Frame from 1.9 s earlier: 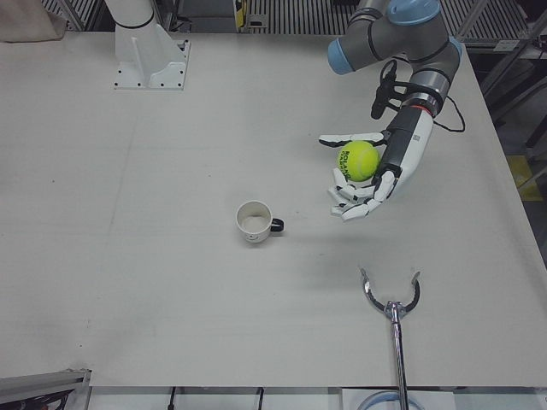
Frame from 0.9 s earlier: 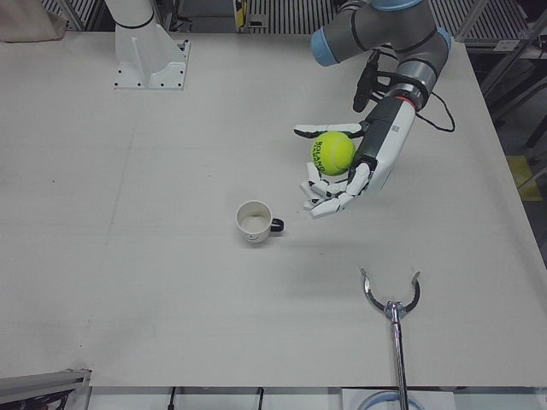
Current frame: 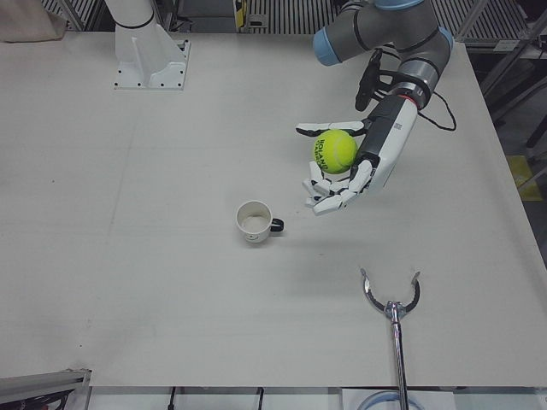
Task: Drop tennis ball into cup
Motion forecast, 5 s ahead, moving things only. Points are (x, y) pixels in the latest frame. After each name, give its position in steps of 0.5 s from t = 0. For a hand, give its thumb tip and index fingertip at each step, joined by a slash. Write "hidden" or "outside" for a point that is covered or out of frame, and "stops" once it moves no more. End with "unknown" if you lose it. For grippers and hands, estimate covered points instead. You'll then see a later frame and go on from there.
yellow tennis ball: (335, 151) (340, 145) (345, 140) (338, 143) (331, 146) (332, 147) (334, 149) (334, 149) (331, 148) (328, 145) (326, 143)
five-fingered robot hand: (297, 128)/(312, 162) (302, 123)/(318, 156) (305, 119)/(322, 151) (298, 121)/(315, 154) (291, 124)/(308, 157) (292, 125)/(309, 158) (294, 126)/(311, 160) (294, 126)/(311, 160) (291, 125)/(307, 158) (289, 122)/(305, 156) (287, 120)/(303, 154)

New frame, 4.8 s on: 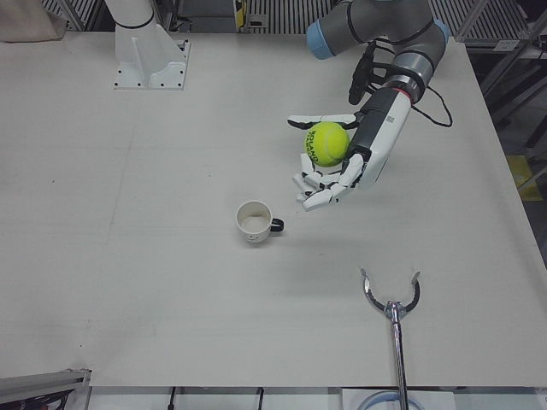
yellow tennis ball: (327, 143) (325, 142) (324, 140) (324, 139) (324, 138) (323, 137) (322, 136) (323, 136) (323, 137) (321, 140) (288, 157)
five-fingered robot hand: (287, 120)/(303, 155) (286, 118)/(302, 152) (285, 116)/(301, 150) (285, 115)/(301, 149) (285, 115)/(301, 149) (284, 114)/(300, 148) (283, 113)/(298, 147) (284, 113)/(299, 147) (285, 114)/(299, 148) (284, 116)/(298, 150) (259, 132)/(267, 166)

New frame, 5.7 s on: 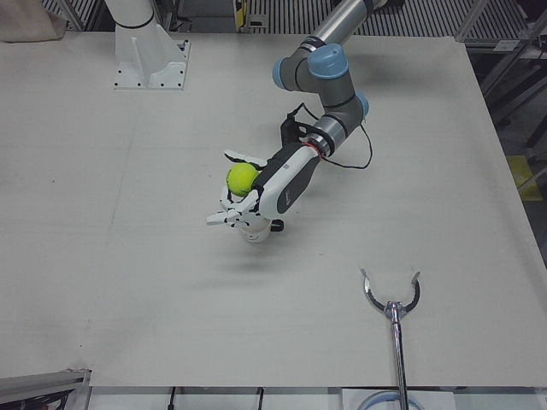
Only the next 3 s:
yellow tennis ball: (243, 179) (246, 192) (250, 204) (253, 215) (254, 217) stops
five-fingered robot hand: (225, 153)/(226, 187) (224, 163)/(224, 195) (224, 172)/(223, 202) (231, 179)/(230, 210) (271, 173)/(274, 221) (311, 167)/(319, 231) (347, 161)/(359, 241)

